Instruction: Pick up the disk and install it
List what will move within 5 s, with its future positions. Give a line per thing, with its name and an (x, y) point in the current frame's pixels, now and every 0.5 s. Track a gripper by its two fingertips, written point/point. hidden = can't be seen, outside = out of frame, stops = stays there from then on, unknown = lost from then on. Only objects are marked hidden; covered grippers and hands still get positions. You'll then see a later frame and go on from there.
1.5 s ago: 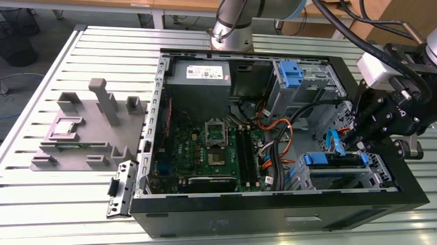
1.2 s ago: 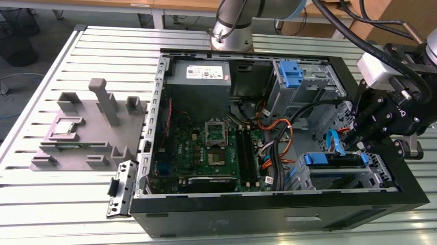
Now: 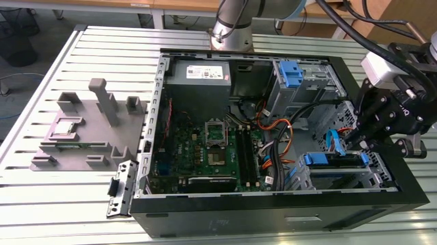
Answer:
gripper: (349, 140)/(352, 147) (348, 137)/(351, 145) (347, 136)/(350, 143) (346, 134)/(349, 141) (349, 134)/(351, 141) (349, 134)/(352, 140) (349, 133)/(352, 140) stops

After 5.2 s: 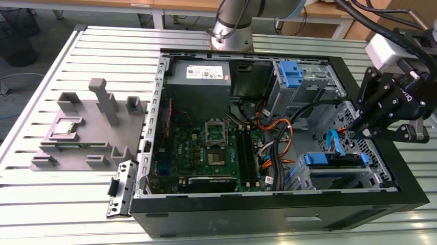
gripper: (352, 129)/(354, 136) (352, 129)/(355, 136) (353, 129)/(356, 136) (356, 129)/(359, 136) (356, 128)/(359, 135) (356, 128)/(359, 135) (355, 126)/(359, 137) (354, 121)/(362, 142) (353, 120)/(363, 142) (354, 119)/(363, 142) (358, 120)/(367, 143)

